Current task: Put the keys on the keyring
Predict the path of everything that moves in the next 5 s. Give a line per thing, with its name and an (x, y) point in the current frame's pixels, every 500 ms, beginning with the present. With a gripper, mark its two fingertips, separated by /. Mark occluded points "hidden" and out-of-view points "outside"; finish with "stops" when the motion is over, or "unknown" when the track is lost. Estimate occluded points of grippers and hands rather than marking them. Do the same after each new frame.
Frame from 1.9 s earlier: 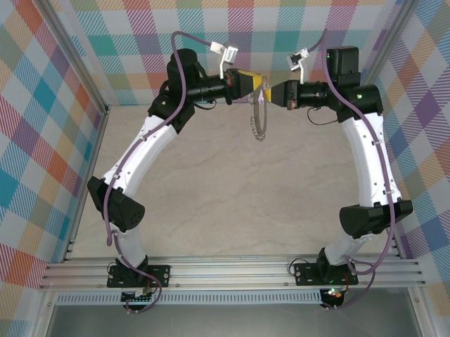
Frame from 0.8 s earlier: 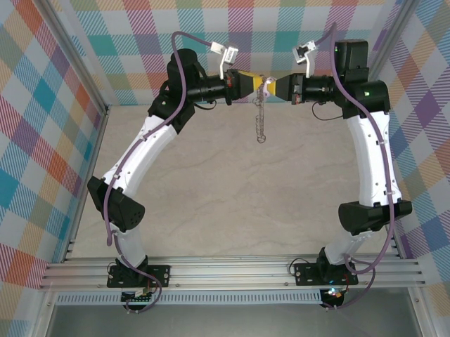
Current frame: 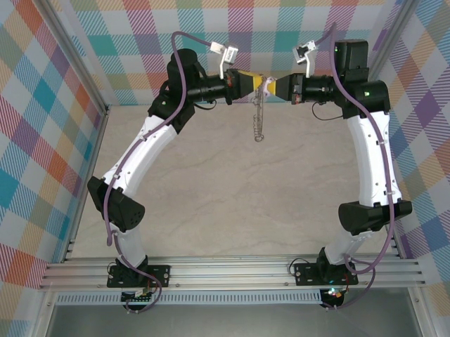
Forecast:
metal plate with keyrings: (259, 110) (262, 131) (260, 137) (251, 128) (244, 142) (243, 156) (243, 164) stops
key with lilac tag: (266, 86) (264, 114) (260, 124) (256, 124) (251, 159) (248, 174) (242, 187) stops
robot's left gripper: (260, 79)/(260, 79) (243, 79)/(251, 82) (227, 83)/(236, 84) (220, 88)/(229, 89) (219, 92)/(228, 94) (218, 97)/(227, 98) (214, 108)/(225, 108) (181, 117)/(205, 120) (144, 152)/(171, 152) (142, 169)/(167, 167) (145, 168)/(168, 167)
robot's right gripper: (269, 88)/(269, 88) (266, 116)/(266, 117) (262, 123)/(262, 123) (256, 121)/(256, 121) (252, 160)/(252, 160) (249, 173)/(249, 173) (239, 178)/(251, 183) (268, 151)/(288, 157) (309, 163)/(333, 170) (301, 163)/(324, 165) (297, 163)/(320, 163)

